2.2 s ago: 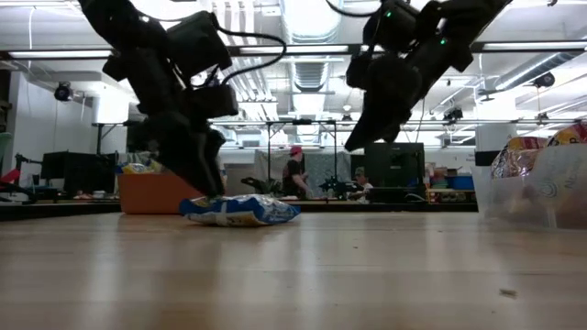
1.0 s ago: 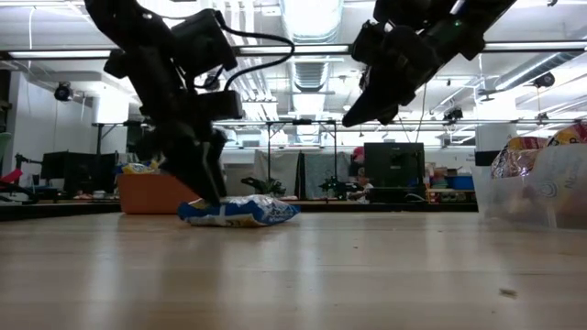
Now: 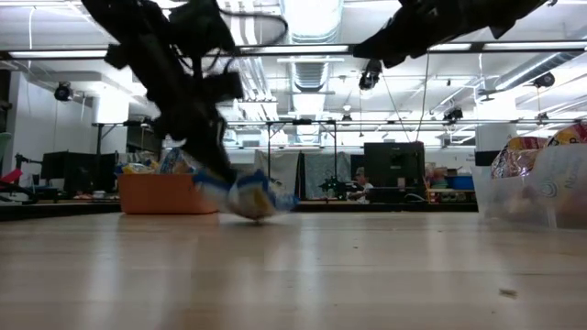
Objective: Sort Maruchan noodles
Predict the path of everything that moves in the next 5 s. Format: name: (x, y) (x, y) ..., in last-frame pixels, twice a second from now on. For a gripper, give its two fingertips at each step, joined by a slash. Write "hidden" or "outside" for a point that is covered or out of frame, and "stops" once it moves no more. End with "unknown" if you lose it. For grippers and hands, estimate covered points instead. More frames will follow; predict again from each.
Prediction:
blue noodle packet: (246, 194) (230, 112) (204, 148) (194, 166) (192, 165) (191, 168) (190, 172) stops
robot's left gripper: (230, 182)/(230, 182) (233, 85)/(233, 85) (201, 128)/(201, 128) (183, 160)/(183, 161) (210, 120)/(216, 123) (196, 170)/(199, 172) (197, 164)/(199, 165) (210, 133)/(212, 134) (190, 33)/(189, 32) (163, 41)/(162, 40) (164, 73)/(163, 71)
robot's right gripper: (354, 51)/(354, 51) (359, 43)/(359, 44) (359, 44)/(359, 44) (359, 45)/(359, 45) (359, 45)/(359, 45) (360, 46)/(360, 46) (360, 46)/(360, 46) (393, 44)/(393, 45) (444, 27)/(444, 27) (472, 23)/(472, 23) (456, 84)/(456, 84)

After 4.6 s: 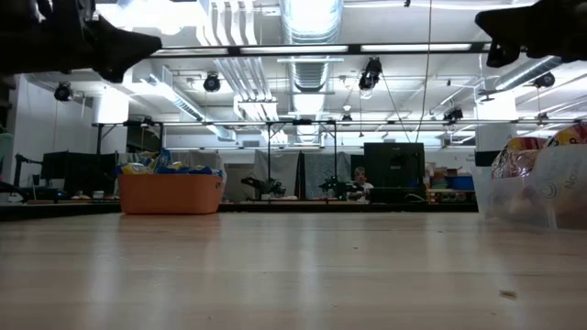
robot's left gripper: (162, 45)/(161, 43) (165, 75)/(163, 74) stops
robot's right gripper: (469, 32)/(469, 32) (456, 86)/(456, 86) (455, 90)/(455, 90) stops

